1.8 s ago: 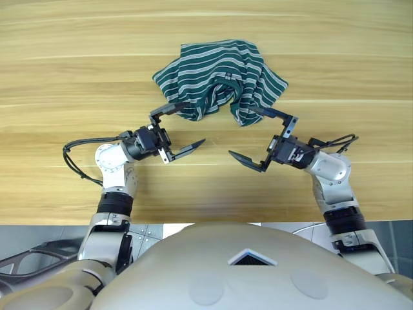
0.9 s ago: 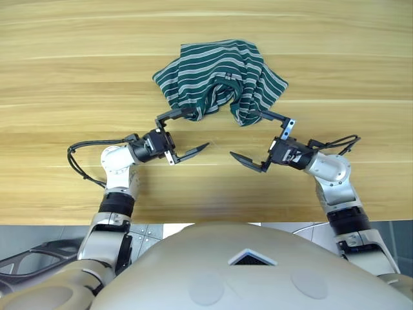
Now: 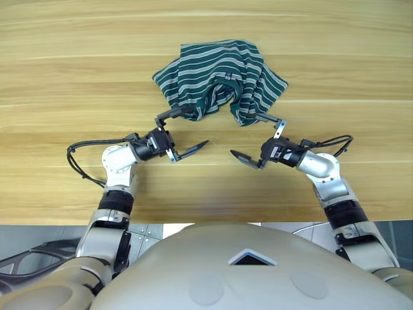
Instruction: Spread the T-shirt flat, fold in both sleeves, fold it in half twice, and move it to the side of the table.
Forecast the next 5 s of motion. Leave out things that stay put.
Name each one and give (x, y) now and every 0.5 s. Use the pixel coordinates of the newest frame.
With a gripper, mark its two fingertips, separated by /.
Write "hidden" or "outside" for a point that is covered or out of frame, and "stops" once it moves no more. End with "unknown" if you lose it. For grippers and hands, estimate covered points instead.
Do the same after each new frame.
green striped T-shirt: (221, 79) (221, 80) (221, 81) (221, 80) (221, 79) (223, 74) (233, 73) (236, 92) (226, 119) hidden hidden
left gripper: (195, 107)/(209, 140) (180, 100)/(196, 128) (185, 98)/(201, 126) (191, 99)/(200, 119) (191, 102)/(196, 110) (181, 90)/(183, 94) (137, 58)/(139, 66) (104, 47)/(105, 58) (110, 65)/(110, 75) outside outside
right gripper: (245, 114)/(230, 150) (256, 94)/(237, 130) (250, 96)/(234, 129) (239, 109)/(231, 124) (234, 114)/(231, 120) (272, 83)/(270, 87) outside outside (354, 65)/(354, 71) outside outside

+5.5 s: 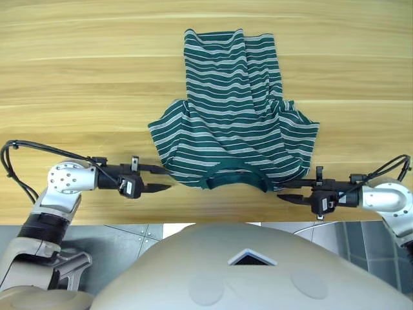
green striped T-shirt: (234, 118) (234, 118) (234, 117) (233, 114) (233, 118) (230, 135) (226, 142) (225, 141) (223, 141) stops
left gripper: (173, 172)/(172, 186) (164, 135)/(168, 157) (168, 130)/(170, 140) (163, 129)/(163, 132) (154, 139)/(154, 142) (149, 163)/(149, 166) (148, 155)/(148, 157) (159, 123)/(159, 126) (171, 91)/(170, 94) (174, 77)/(173, 79) (177, 78)/(176, 80)
right gripper: (274, 185)/(277, 196) (310, 135)/(301, 160) (304, 120)/(299, 132) (303, 127)/(302, 130) (313, 133)/(312, 137) (324, 145)/(323, 148) (315, 145)/(315, 148) (282, 147)/(281, 150) (249, 150)/(248, 152) (234, 150)/(234, 152) (233, 149)/(232, 152)

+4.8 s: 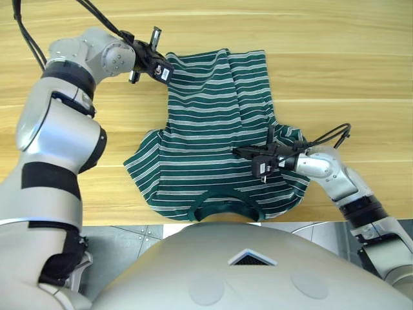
green striped T-shirt: (221, 140) (221, 140) (217, 138) (216, 138) (217, 137) (221, 135) (216, 131) (212, 127) (214, 131) (219, 137) (224, 136)
left gripper: (172, 75)/(171, 77) (185, 82)/(184, 85) (176, 86)/(175, 88) (178, 87)/(177, 89) (181, 88)/(180, 91) (183, 90)/(182, 92) (176, 53)/(176, 56) (169, 16)/(171, 19) outside outside (190, 81)/(190, 83)
right gripper: (233, 149)/(232, 152) (232, 149)/(232, 152) (234, 146)/(234, 149) (238, 50)/(236, 53) (235, 73)/(234, 76) (257, 61)/(255, 63) (259, 85)/(257, 88) (261, 110)/(260, 113) (264, 135)/(263, 139) (270, 143)/(269, 146) (283, 128)/(282, 131)

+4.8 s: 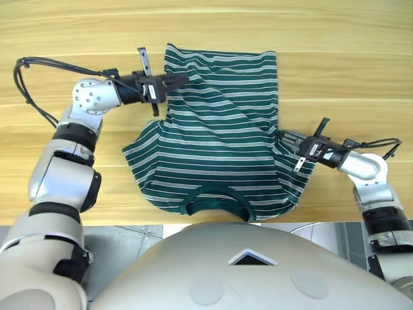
green striped T-shirt: (219, 137) (231, 134) (231, 134) (232, 134) (232, 133) (236, 133) (241, 134) (240, 134) (240, 134) (240, 134) (235, 133)
left gripper: (188, 78)/(188, 81) (192, 85)/(192, 87) (198, 92)/(198, 95) (204, 114)/(204, 117) (204, 139)/(203, 142) (205, 142)/(204, 145) (208, 145)/(208, 148) (201, 135)/(201, 138) (205, 112)/(204, 115) (212, 87)/(211, 89) (205, 78)/(204, 81)
right gripper: (276, 132)/(275, 135) (294, 122)/(292, 125) (299, 93)/(297, 96) (287, 65)/(286, 68) (260, 55)/(258, 58) (269, 62)/(267, 64) (287, 51)/(285, 53) (273, 100)/(272, 103) (268, 129)/(268, 132) (267, 149)/(267, 152) (263, 149)/(262, 152)

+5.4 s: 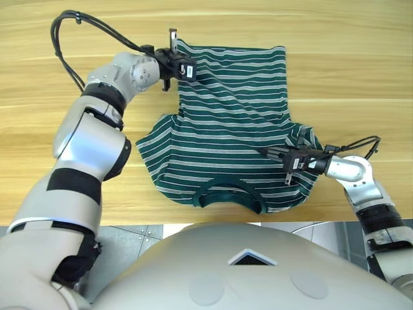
left gripper: (199, 72)/(199, 74) (175, 50)/(177, 65) (138, 113)/(141, 136) (143, 129)/(145, 150) (132, 123)/(136, 147) (130, 133)/(132, 155) (138, 142)/(137, 152) (143, 144)/(141, 148) (159, 134)/(158, 138) (180, 130)/(179, 134) (196, 135)/(195, 139)
right gripper: (259, 149)/(258, 152) (261, 144)/(261, 146) (271, 137)/(270, 140) (275, 142)/(274, 145) (275, 143)/(274, 146) (277, 143)/(276, 145) (277, 143)/(276, 146) (276, 144)/(276, 146) (275, 144)/(274, 147) stops

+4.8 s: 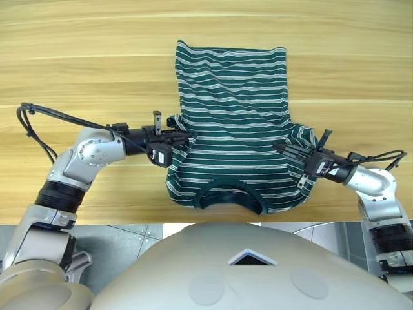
left gripper: (193, 134)/(192, 138) (202, 136)/(200, 139) (210, 137)/(209, 141) (214, 131)/(213, 150) (211, 102)/(213, 140) (210, 95)/(213, 136) stops
right gripper: (273, 145)/(272, 147) (271, 145)/(270, 149) (269, 146)/(268, 150) (271, 140)/(267, 154) (351, 107)/(327, 133) (348, 124)/(329, 152) (332, 138)/(324, 160) (326, 152)/(325, 156) (305, 139)/(303, 143) (268, 145)/(267, 148) (261, 149)/(261, 159)

